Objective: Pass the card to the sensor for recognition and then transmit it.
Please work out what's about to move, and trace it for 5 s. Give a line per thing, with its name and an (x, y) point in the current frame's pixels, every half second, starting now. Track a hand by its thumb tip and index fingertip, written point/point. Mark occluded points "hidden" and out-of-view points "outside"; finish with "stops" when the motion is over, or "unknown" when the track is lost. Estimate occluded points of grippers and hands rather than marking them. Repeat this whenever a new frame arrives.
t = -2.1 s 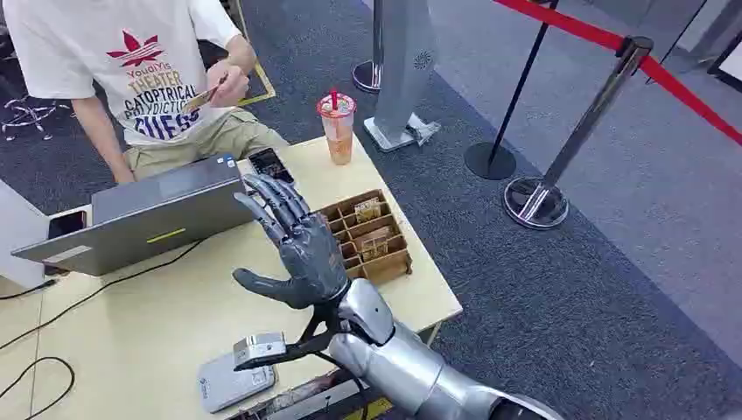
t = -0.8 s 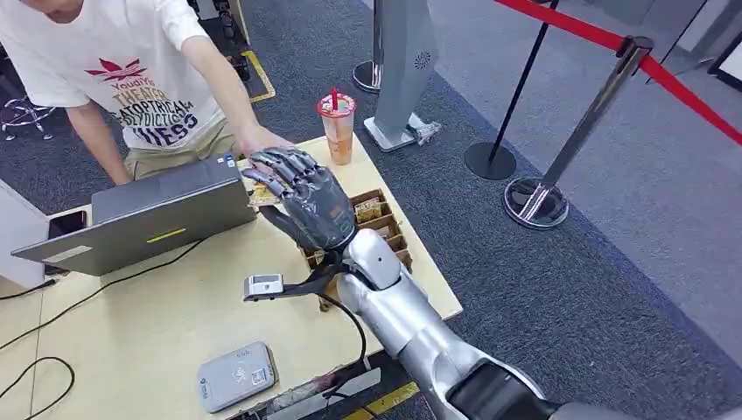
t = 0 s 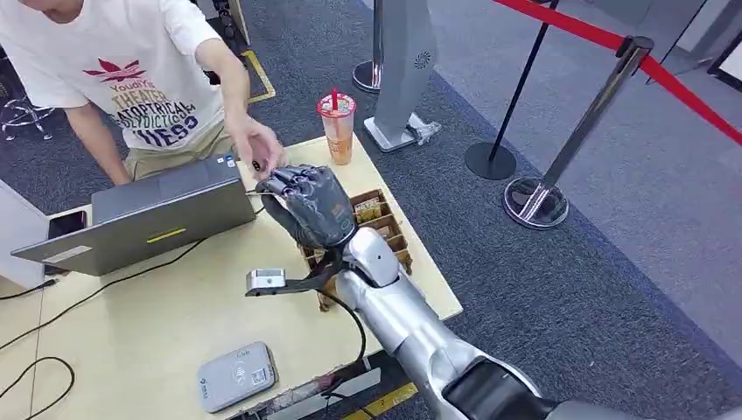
yellow picture card: (267, 193) (253, 201) (223, 259) (211, 334) (218, 355) (234, 361) (252, 363) (266, 362) (269, 361) (278, 312) (266, 256)
robot hand: (263, 196)/(257, 187) (255, 197)/(252, 181) (223, 246)/(217, 229) (206, 319)/(197, 305) (211, 341)/(203, 329) (226, 349)/(219, 337) (243, 353)/(237, 340) (257, 352)/(251, 341) (260, 349)/(254, 338) (273, 301)/(267, 290) (266, 243)/(262, 230)
human hand: (249, 165)/(265, 174) (240, 148)/(251, 158) (247, 147)/(257, 154) (245, 150)/(255, 156) (242, 127)/(255, 149) (250, 123)/(268, 139) (251, 130)/(268, 134) (247, 128)/(263, 133) (262, 132)/(284, 140) (255, 154)/(267, 160) (257, 150)/(268, 155)

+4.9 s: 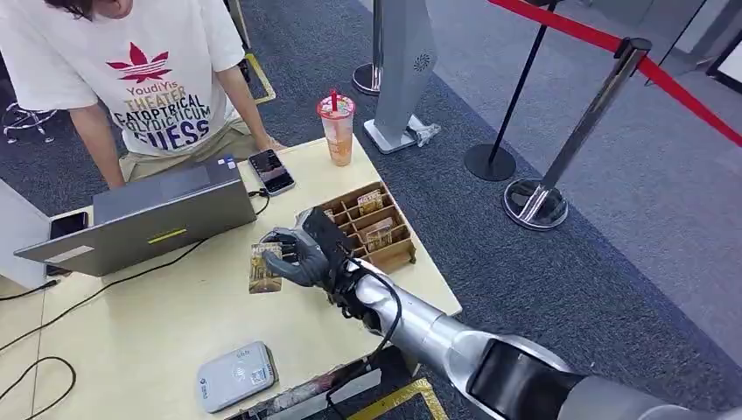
yellow picture card: (265, 267) (270, 212) (272, 147) (266, 151) (259, 154) hidden hidden hidden hidden hidden hidden
robot hand: (264, 254)/(261, 241) (272, 200)/(268, 187) (272, 142)/(268, 125) (266, 153)/(264, 123) (259, 165)/(259, 120) (276, 183)/(275, 143) (300, 202)/(296, 173) (321, 220)/(314, 198) (332, 238)/(320, 202) (359, 234)/(355, 204) (372, 233)/(371, 208)
human hand: (257, 151)/(269, 155) (255, 146)/(265, 152) (249, 121)/(267, 129) (250, 133)/(268, 138) (251, 145)/(270, 148) (252, 148)/(268, 151) (252, 149)/(265, 154) (257, 151)/(265, 155) (268, 149)/(277, 153) outside outside

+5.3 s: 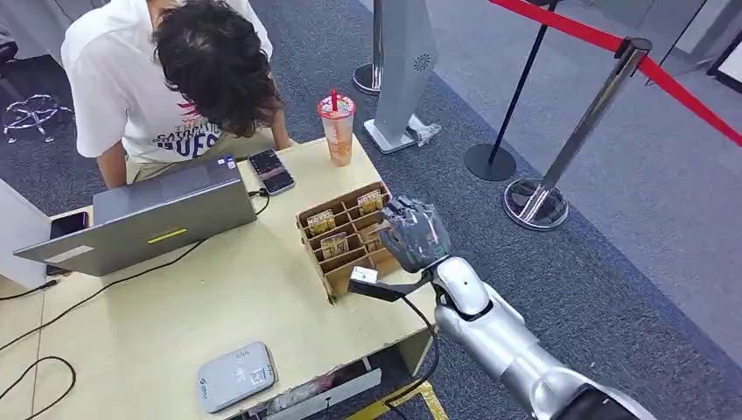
robot hand: (380, 232)/(381, 211) (374, 237)/(374, 214) (370, 242)/(367, 217) (370, 243)/(366, 218) (371, 244)/(366, 218) (373, 241)/(370, 217) (374, 240)/(372, 216) (375, 238)/(373, 218) (376, 237)/(374, 219) (381, 228)/(380, 211) (387, 218)/(386, 201)
human hand: (276, 149)/(288, 150) (277, 149)/(289, 148) (278, 149)/(291, 147) (280, 149)/(293, 147) (281, 149)/(294, 146) (281, 148)/(295, 146) (281, 146)/(297, 144) (281, 139)/(303, 140) (282, 132)/(309, 137) (272, 134)/(297, 141) (261, 137)/(281, 149)

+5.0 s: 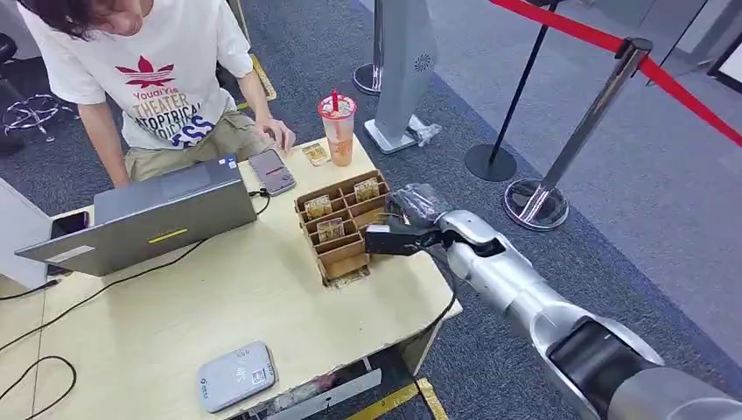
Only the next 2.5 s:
small clear yellow packet: (383, 223) (380, 216) (370, 205) (350, 194) (319, 171) (305, 145)
robot hand: (387, 218)/(386, 201) (386, 206)/(381, 190) (377, 188)/(372, 173) (361, 178)/(355, 162) (332, 157)/(326, 141) (320, 133)/(314, 119)
human hand: (261, 137)/(281, 149) (263, 138)/(275, 152) (269, 134)/(280, 145) (279, 136)/(294, 142) (270, 146)/(291, 154) (281, 143)/(296, 142)

